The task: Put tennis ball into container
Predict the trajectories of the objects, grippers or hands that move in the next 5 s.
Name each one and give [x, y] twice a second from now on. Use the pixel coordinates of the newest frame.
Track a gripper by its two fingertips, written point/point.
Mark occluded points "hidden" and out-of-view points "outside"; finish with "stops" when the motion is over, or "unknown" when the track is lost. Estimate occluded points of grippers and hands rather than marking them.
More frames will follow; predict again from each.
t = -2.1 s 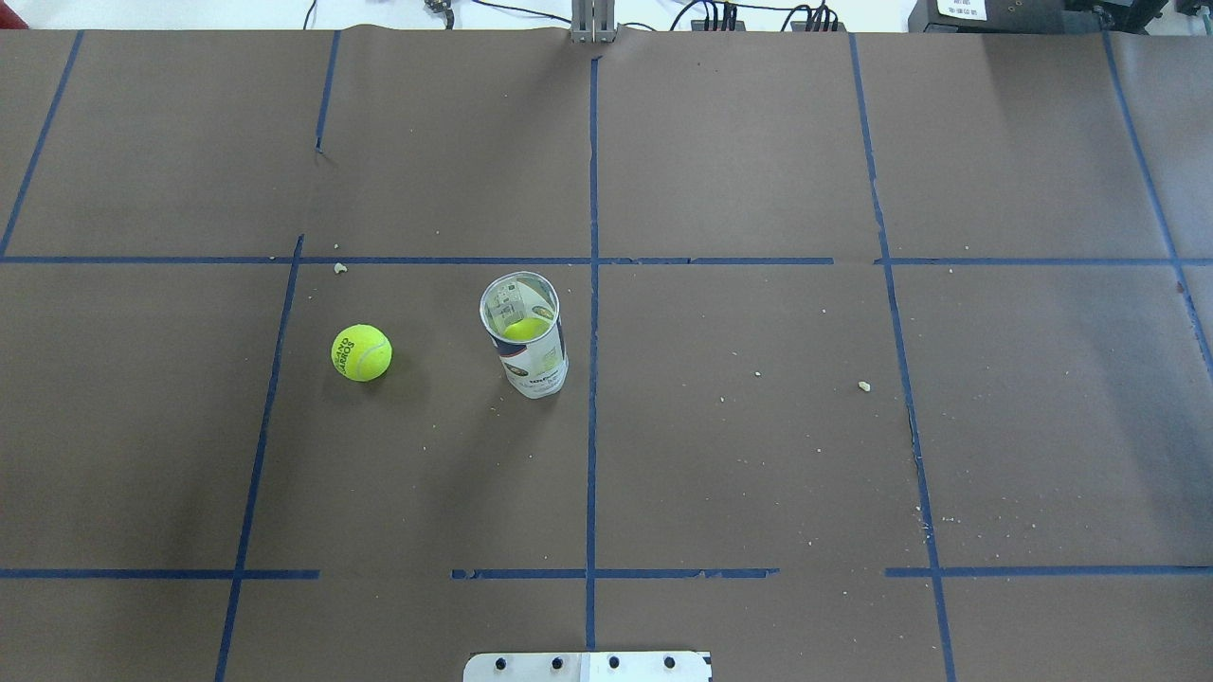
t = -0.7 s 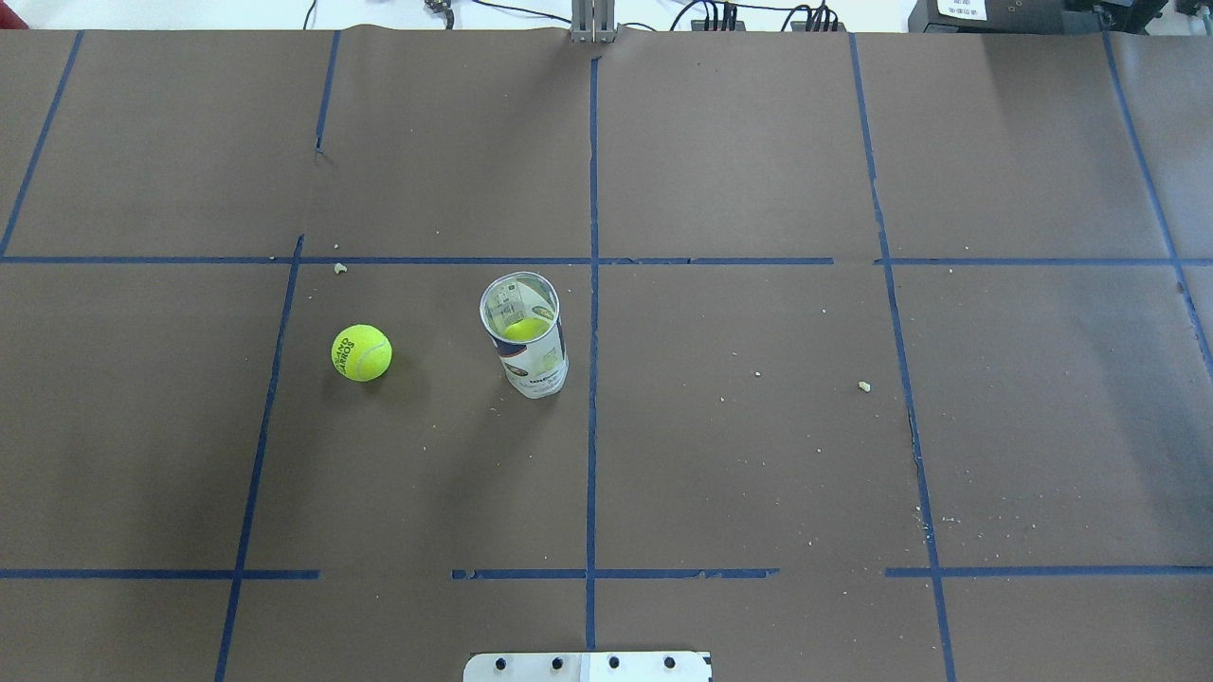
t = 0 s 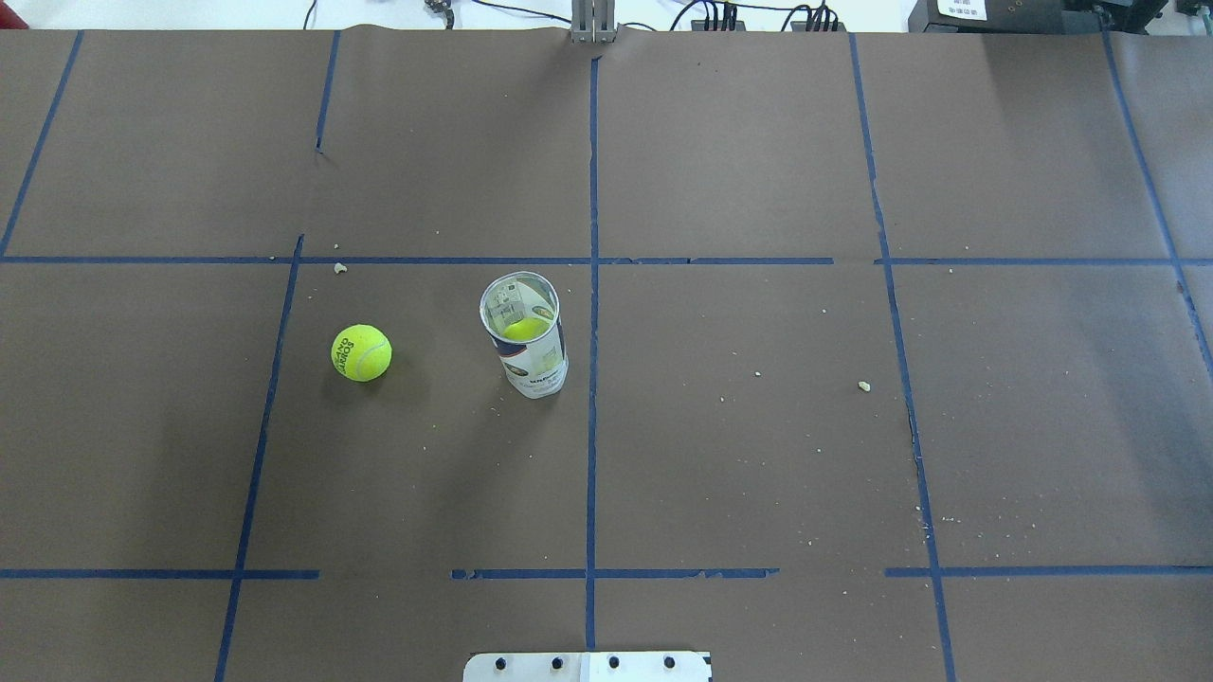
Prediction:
yellow tennis ball: [362, 352] [362, 352] [362, 352] [362, 352] [362, 352] [362, 352] [362, 352] [359, 345] [360, 311] [397, 287] [454, 289]
robot's left gripper: outside/[1, 240] [114, 232]/[187, 235] [267, 294]/[340, 287] [298, 308]/[370, 300] [314, 340]/[384, 335] [317, 350]/[387, 346] [325, 356]/[393, 352] [335, 348]/[384, 345] [326, 300]/[382, 295] [368, 294]/[429, 280] [436, 302]/[498, 281]

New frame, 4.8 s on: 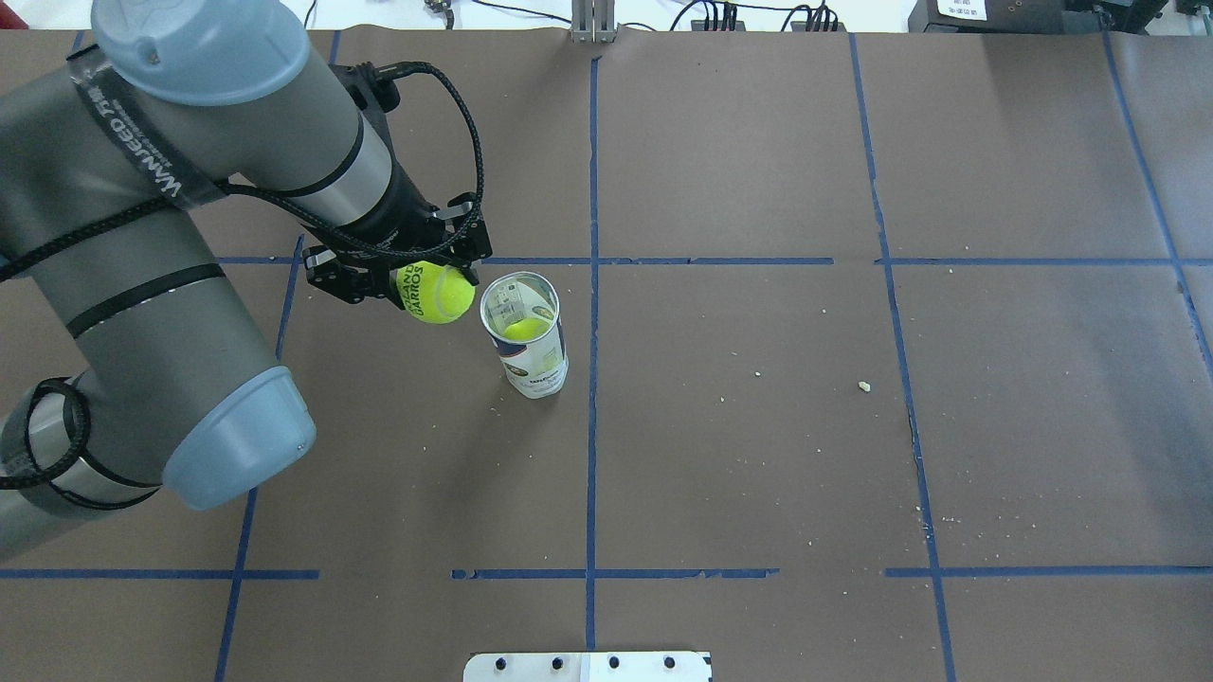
yellow tennis ball: [436, 288] [484, 291] [508, 295] [510, 287] [510, 290] [518, 306] [523, 317] stops
robot's left gripper: [407, 299]/[469, 279] [469, 307]/[530, 286] [481, 304]/[541, 283] [480, 297]/[540, 277] [479, 300]/[539, 279] [470, 302]/[545, 277] [459, 298]/[540, 272] [311, 195]/[396, 186] [68, 135]/[154, 144] outside outside

